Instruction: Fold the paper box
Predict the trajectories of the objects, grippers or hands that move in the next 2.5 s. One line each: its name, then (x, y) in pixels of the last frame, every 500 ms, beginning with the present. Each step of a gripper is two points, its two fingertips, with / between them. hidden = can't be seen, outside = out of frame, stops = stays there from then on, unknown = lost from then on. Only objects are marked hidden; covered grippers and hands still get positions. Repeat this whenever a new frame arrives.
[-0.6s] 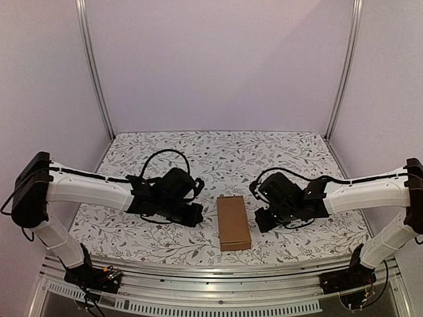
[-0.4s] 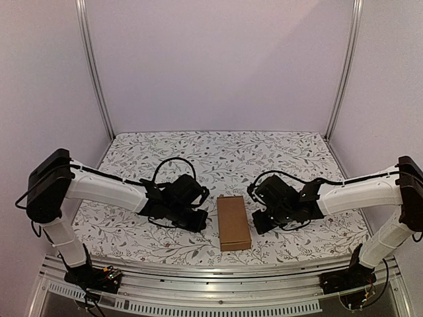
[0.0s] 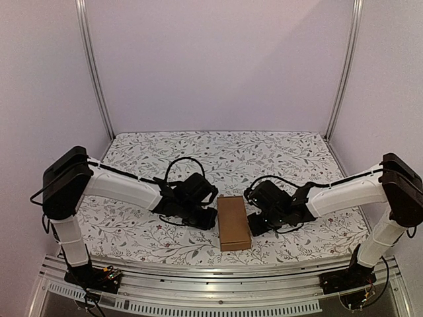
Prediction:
brown cardboard box: (233, 223) (230, 211) (226, 196) stops
robot's left gripper: (214, 225)/(214, 225) (216, 210)/(216, 210) (210, 195)/(211, 195) (193, 188)/(201, 188) (173, 164)/(198, 167) (144, 144)/(172, 147)
robot's right gripper: (251, 225)/(251, 225) (246, 215)/(246, 215) (239, 194)/(240, 194) (251, 192)/(257, 191) (263, 171)/(287, 165) (298, 154)/(326, 148)

